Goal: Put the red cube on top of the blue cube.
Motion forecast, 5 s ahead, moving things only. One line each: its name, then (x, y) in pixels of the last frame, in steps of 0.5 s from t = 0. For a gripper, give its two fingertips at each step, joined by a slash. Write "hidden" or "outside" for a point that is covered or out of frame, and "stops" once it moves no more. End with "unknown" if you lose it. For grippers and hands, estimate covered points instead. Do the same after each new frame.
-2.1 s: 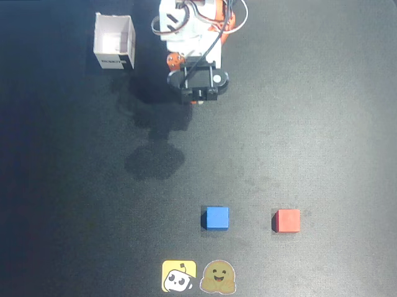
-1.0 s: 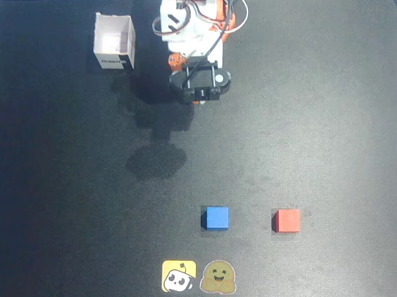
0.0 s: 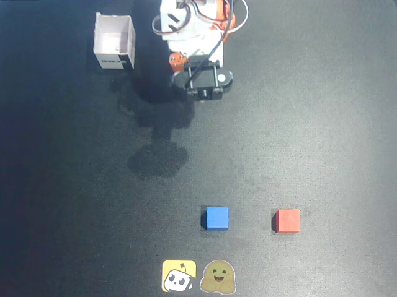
gripper: (198, 100)/(198, 100) (201, 102)/(201, 102) (207, 121)/(207, 121) (222, 152)/(222, 152) (257, 182)/(256, 182) (284, 201)/(284, 201) (294, 211)/(277, 216) (303, 217)/(279, 220) (309, 225)/(277, 228) (304, 224)/(272, 226) (301, 224)/(283, 224)

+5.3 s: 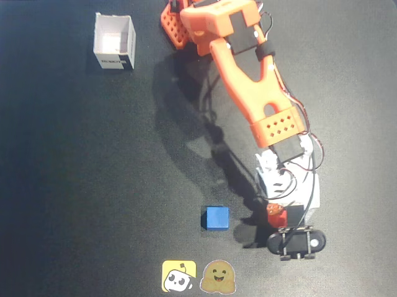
red cube: (282, 217) (269, 214) (244, 207) (215, 205) (210, 205) (214, 209) (218, 213) stops
gripper: (300, 225)/(283, 226) (287, 225)/(270, 226) (256, 215)/(237, 216) (226, 209)/(208, 208) (223, 210)/(205, 209) (229, 217)/(211, 216) (229, 219)/(211, 219) (228, 219)/(211, 218) (229, 222)/(211, 222) (228, 220)/(210, 220) (228, 219)/(204, 218)

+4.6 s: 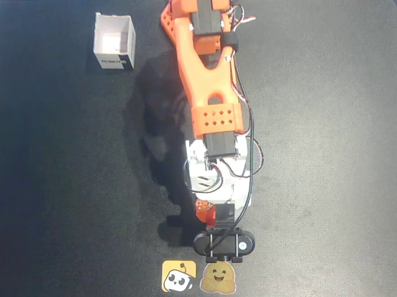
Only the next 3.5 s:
gripper: (228, 219)/(210, 219) (228, 219)/(201, 218) (229, 218)/(200, 217) (222, 190)/(211, 191) (203, 154)/(202, 154) (203, 129)/(203, 129) (204, 117)/(204, 117) (205, 110)/(205, 110)

